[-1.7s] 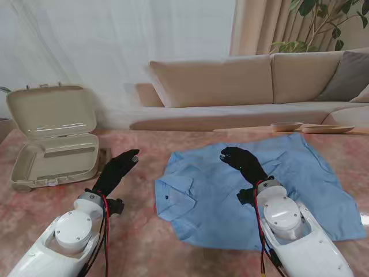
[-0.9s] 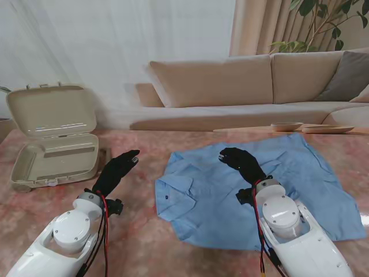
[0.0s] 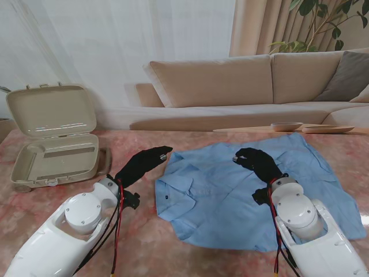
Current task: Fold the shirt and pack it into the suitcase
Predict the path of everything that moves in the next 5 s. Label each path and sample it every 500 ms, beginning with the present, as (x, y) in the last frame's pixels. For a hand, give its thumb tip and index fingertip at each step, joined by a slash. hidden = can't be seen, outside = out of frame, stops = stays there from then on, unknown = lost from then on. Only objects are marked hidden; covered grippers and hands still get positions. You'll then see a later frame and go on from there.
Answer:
light blue shirt: (258, 195) (258, 195) (258, 195) (258, 195) (255, 195) (239, 196) (220, 196) (207, 197) (199, 198) (199, 201) (199, 205)
left hand: (165, 157)/(172, 148) (177, 168)/(186, 164) (189, 179)/(199, 179) (183, 187)/(191, 187) (176, 191)/(183, 191) (161, 196)/(164, 195) (145, 200)/(146, 197) (130, 202)/(131, 198) (121, 202)/(122, 198) (121, 199)/(122, 195) (121, 198)/(123, 194)
right hand: (234, 159)/(236, 154) (246, 164)/(248, 163) (257, 169)/(260, 171) (256, 173)/(259, 176) (253, 177)/(255, 179) (246, 179)/(249, 182) (244, 179)/(247, 182) (244, 175)/(247, 178) (245, 176)/(248, 179) (247, 185)/(250, 188) (252, 190)/(255, 193)

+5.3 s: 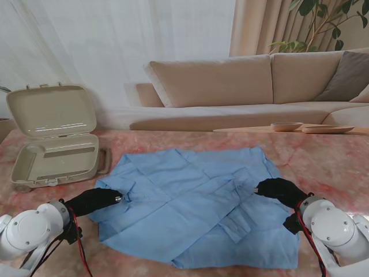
left hand: (119, 199)/(122, 195) (128, 173)/(130, 167) (138, 161)/(137, 150) (138, 159)/(136, 146) (138, 160)/(137, 145) (140, 162)/(140, 147) (141, 166)/(142, 151) (142, 165)/(142, 154) (140, 168)/(142, 157) (140, 168)/(141, 157) (138, 160)/(140, 150)
right hand: (255, 190)/(258, 193) (243, 167)/(247, 162) (234, 160)/(238, 144) (229, 159)/(233, 141) (229, 158)/(233, 142) (231, 161)/(235, 146) (232, 164)/(235, 150) (232, 164)/(236, 152) (235, 166)/(237, 156) (238, 166)/(237, 157) (237, 159)/(236, 150)

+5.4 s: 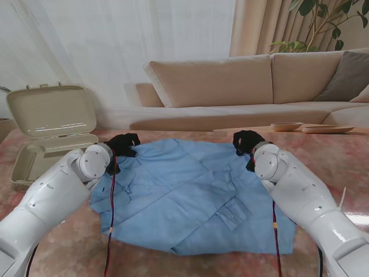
light blue shirt: (194, 196) (191, 179) (191, 175) (191, 178) (191, 186) (191, 193) (191, 198) stops
left hand: (136, 154)/(138, 144) (134, 140)/(136, 130) (129, 140)/(131, 130) (126, 148)/(127, 137) (122, 165)/(122, 155) (118, 181)/(119, 171) (117, 196)/(115, 185) (114, 207)/(111, 196) (106, 215)/(104, 206) (101, 217)/(100, 207) (118, 205)/(117, 196)
right hand: (237, 153)/(235, 145) (238, 138)/(236, 130) (242, 138)/(241, 131) (246, 148)/(245, 141) (249, 163)/(249, 157) (252, 180)/(252, 173) (254, 195)/(254, 188) (254, 206)/(254, 200) (256, 216)/(260, 209) (256, 217)/(263, 209) (246, 204)/(254, 197)

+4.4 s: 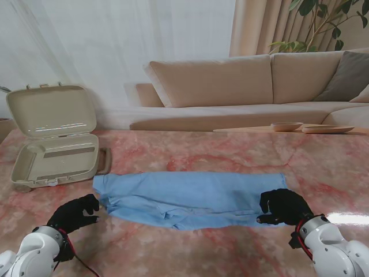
light blue shirt: (191, 199) (191, 199) (191, 199) (197, 201) (201, 201) stops
left hand: (99, 219)/(97, 209) (116, 203)/(115, 194) (129, 213)/(129, 205) (133, 211)/(133, 204) (137, 209)/(137, 201) (134, 208)/(135, 199) (135, 205)/(137, 194) (137, 203)/(139, 194) stops
right hand: (257, 219)/(264, 211) (247, 203)/(254, 196) (243, 215)/(249, 208) (252, 222)/(258, 215) (258, 221)/(264, 215) (263, 204)/(274, 194) (267, 204)/(285, 192) (274, 208)/(292, 196) (277, 210)/(295, 198) (272, 208)/(290, 197) (273, 208)/(284, 197)

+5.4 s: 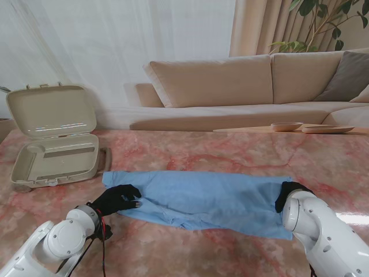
light blue shirt: (201, 201) (201, 202) (201, 203) (202, 204) (202, 204) (201, 204) (201, 202) (203, 199) (208, 195) (213, 190) (210, 184)
left hand: (140, 205)/(141, 196) (140, 205)/(141, 197) (140, 205)/(141, 197) (140, 205)/(141, 197) (140, 205)/(141, 197) (140, 205)/(141, 197) (137, 203)/(137, 196) (132, 203)/(132, 195) (135, 204)/(137, 197) (145, 202)/(147, 195) (154, 199)/(157, 192)
right hand: (277, 210)/(281, 199) (274, 211)/(277, 200) (270, 211)/(276, 200) (268, 210)/(281, 198) (264, 212)/(278, 199) (269, 215)/(272, 203) (272, 210)/(273, 198) (275, 201)/(277, 187) (277, 189)/(280, 175) (273, 175)/(276, 161) (251, 162)/(253, 147)

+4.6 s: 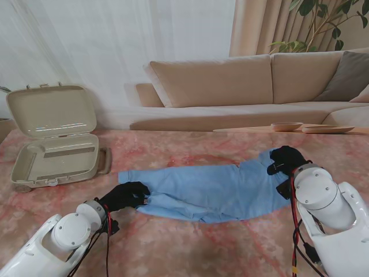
light blue shirt: (213, 189) (209, 183) (201, 180) (193, 179) (187, 180) (184, 181) (182, 181) (181, 182) stops
left hand: (147, 201)/(149, 194) (157, 198)/(159, 191) (161, 197)/(164, 190) (163, 197)/(167, 190) (161, 195)/(164, 188) (154, 192)/(156, 184) (146, 188)/(146, 179) (145, 188)/(145, 180) (137, 185)/(136, 177) (140, 178)/(140, 169) (153, 176)/(155, 167)
right hand: (269, 172)/(272, 158) (244, 159)/(246, 144) (220, 151)/(223, 136) (198, 150)/(200, 135) (180, 158)/(181, 143) (167, 165)/(169, 150) (156, 169)/(159, 155) (150, 164)/(155, 158) (158, 161)/(163, 160) (179, 167)/(184, 166) (192, 174)/(196, 173)

